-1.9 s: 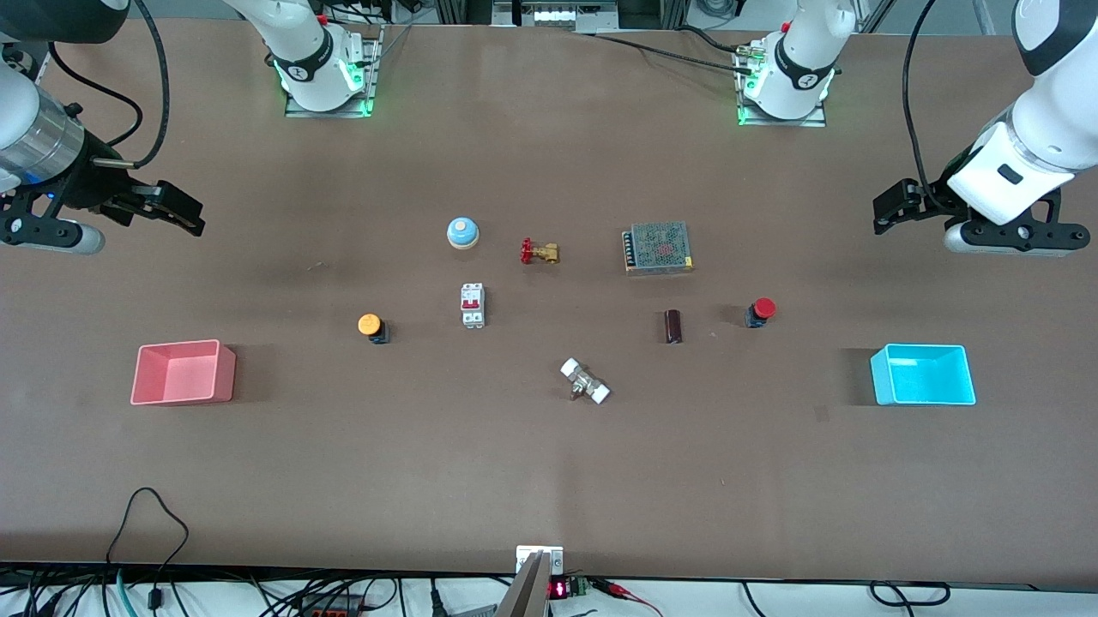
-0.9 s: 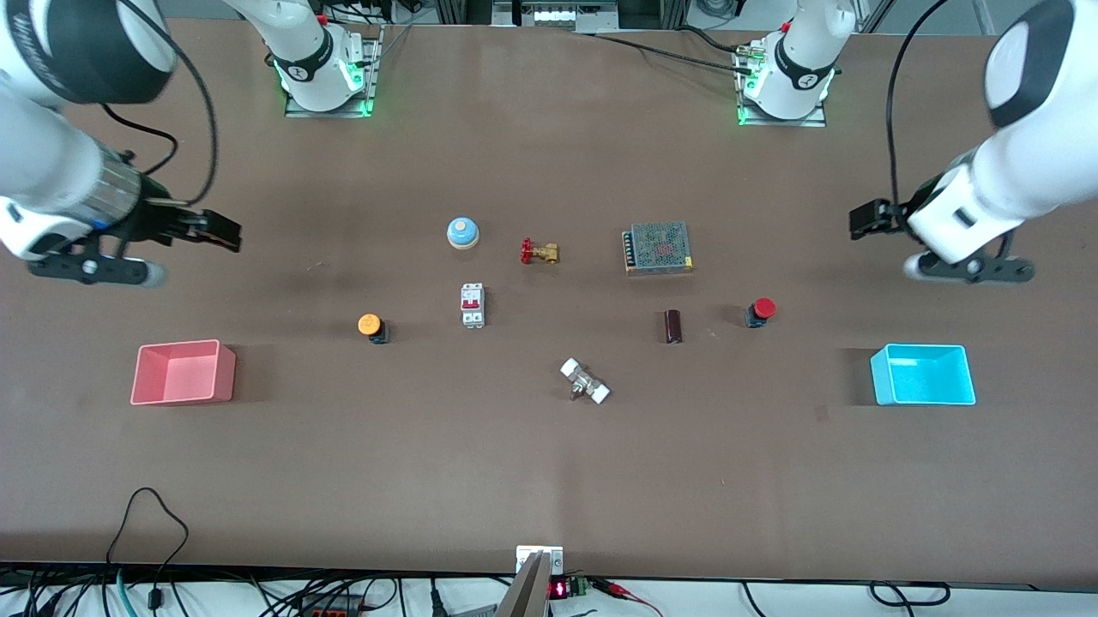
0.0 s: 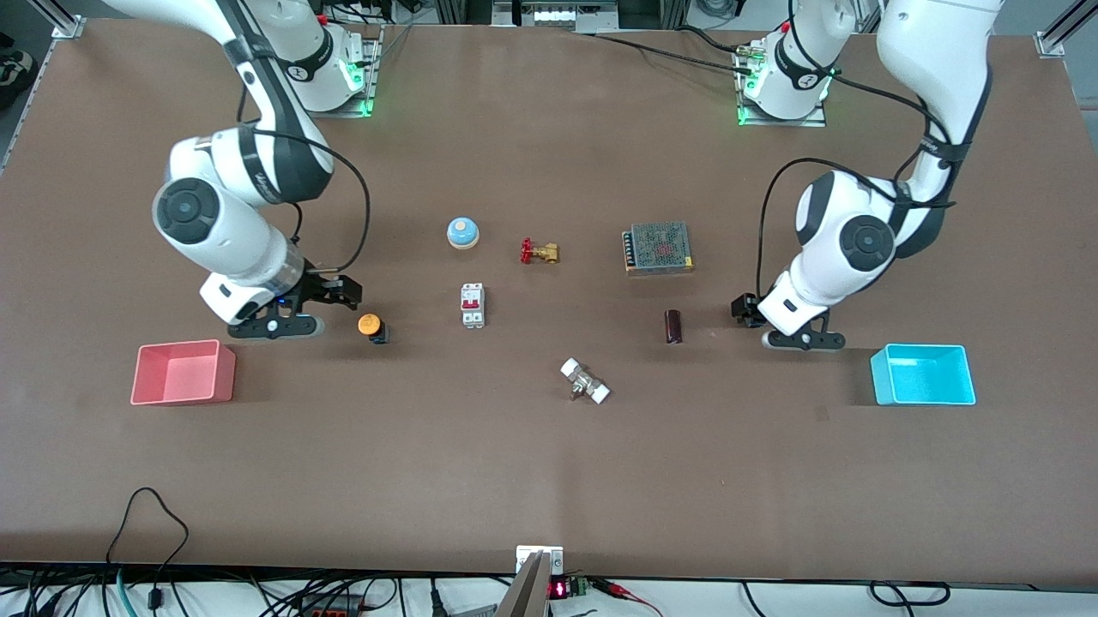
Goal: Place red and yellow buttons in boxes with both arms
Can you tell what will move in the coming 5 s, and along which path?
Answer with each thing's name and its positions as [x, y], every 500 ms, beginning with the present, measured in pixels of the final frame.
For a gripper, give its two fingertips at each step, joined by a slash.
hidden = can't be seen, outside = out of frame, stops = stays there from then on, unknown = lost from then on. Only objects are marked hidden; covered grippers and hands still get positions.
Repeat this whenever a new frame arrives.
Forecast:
yellow push button: [372, 327] [372, 327] [372, 327] [372, 327] [372, 327] [372, 327] [348, 330] [250, 336] [174, 349] [165, 362] [172, 365]
red push button: [760, 312] hidden hidden hidden [947, 367] [936, 367] [928, 368] stops
robot's left gripper: [740, 319]/[785, 321] [735, 312]/[775, 314] [744, 317]/[761, 317] [789, 334]/[807, 334] [919, 367]/[940, 367] [919, 370]/[937, 370] [910, 368]/[927, 368] [908, 375]/[925, 375] [900, 376]/[933, 377] [914, 372]/[964, 374] [900, 339]/[960, 349]
robot's right gripper: [300, 307]/[351, 305] [325, 319]/[372, 315] [343, 325]/[388, 321] [348, 327]/[393, 323] [356, 328]/[389, 325] [366, 328]/[382, 327] [355, 332]/[372, 330] [211, 337]/[231, 333] [176, 350]/[195, 346] [158, 362]/[178, 358] [171, 365]/[189, 361]

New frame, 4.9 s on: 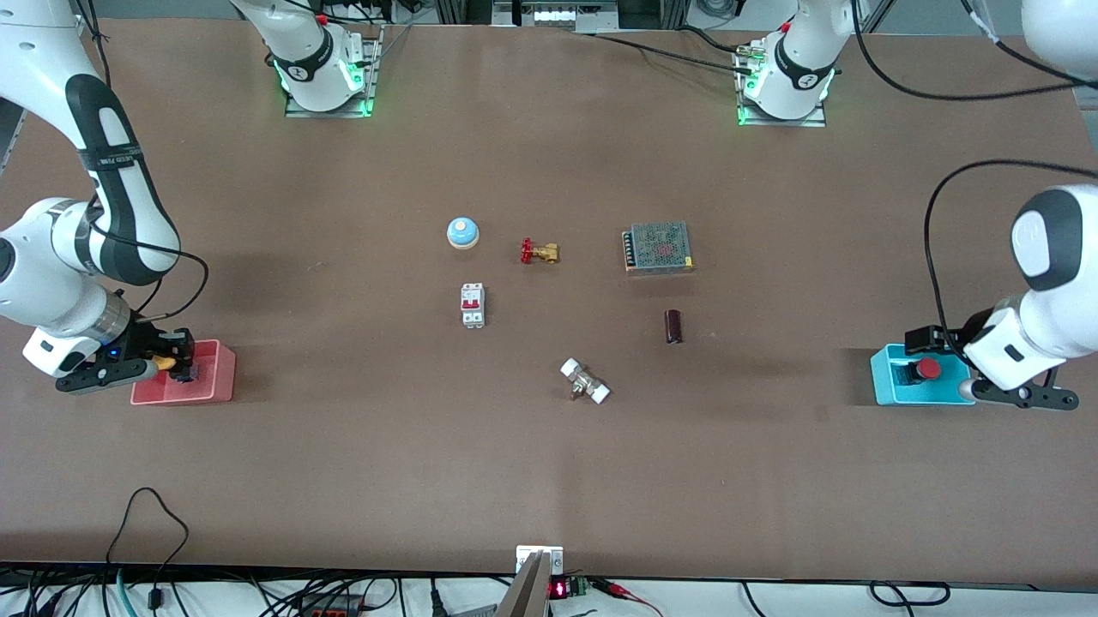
robot's left gripper: [907, 349]/[964, 356] [904, 274]/[971, 286] [880, 274]/[949, 286] [918, 235]/[987, 244] [907, 237]/[976, 248] stops
robot's right gripper: [170, 366]/[189, 362] [173, 365]/[191, 362] [177, 365]/[194, 361] [179, 364]/[196, 361] [178, 364]/[199, 361] [173, 363]/[204, 360] [148, 357]/[197, 349] [131, 316]/[188, 308] [126, 248]/[190, 243] [154, 234]/[219, 232] [142, 239]/[207, 240]

